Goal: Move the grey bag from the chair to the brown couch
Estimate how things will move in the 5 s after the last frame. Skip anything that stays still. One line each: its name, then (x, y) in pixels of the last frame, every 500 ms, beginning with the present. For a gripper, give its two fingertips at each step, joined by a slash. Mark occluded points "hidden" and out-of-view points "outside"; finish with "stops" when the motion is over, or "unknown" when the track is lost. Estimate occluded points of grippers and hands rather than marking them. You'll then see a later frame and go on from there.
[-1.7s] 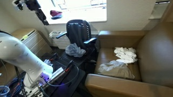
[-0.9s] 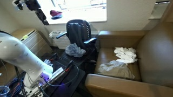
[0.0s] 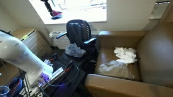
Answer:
gripper: (53, 15)/(50, 12) (56, 22)/(56, 18) (60, 23)/(61, 19) (67, 24)/(69, 20) (69, 25)/(71, 21) (73, 26)/(76, 22) (74, 28)/(76, 24) (72, 29)/(74, 25) (74, 29)/(75, 27) (76, 28)/(77, 27) (78, 19)/(79, 18)

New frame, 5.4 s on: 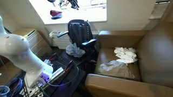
dark grey backpack: (79, 37) (79, 37) (79, 37) (79, 37) (79, 37) (79, 36) (79, 35) (78, 33) (76, 32) (75, 27) (76, 23)
gripper: (78, 9)/(79, 7) (77, 23)/(79, 19) (78, 27)/(80, 24) (77, 29)/(79, 26) (78, 29)/(79, 28) (78, 29)/(79, 28) (79, 24)/(79, 23) (74, 21)/(74, 20) (69, 21)/(70, 20) (66, 10)/(67, 9) (65, 1)/outside

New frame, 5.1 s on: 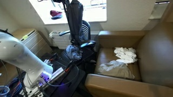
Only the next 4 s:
dark grey backpack: (76, 22) (79, 20) (86, 24) (90, 38) (95, 49) (105, 55) (129, 60) (126, 70) (128, 83)
gripper: (66, 3)/(67, 2) outside outside (82, 14)/(84, 13) (93, 41)/(94, 42) (104, 43)/(105, 44) (119, 42)/(121, 43) (135, 51)/(138, 53) (134, 50)/(141, 54)

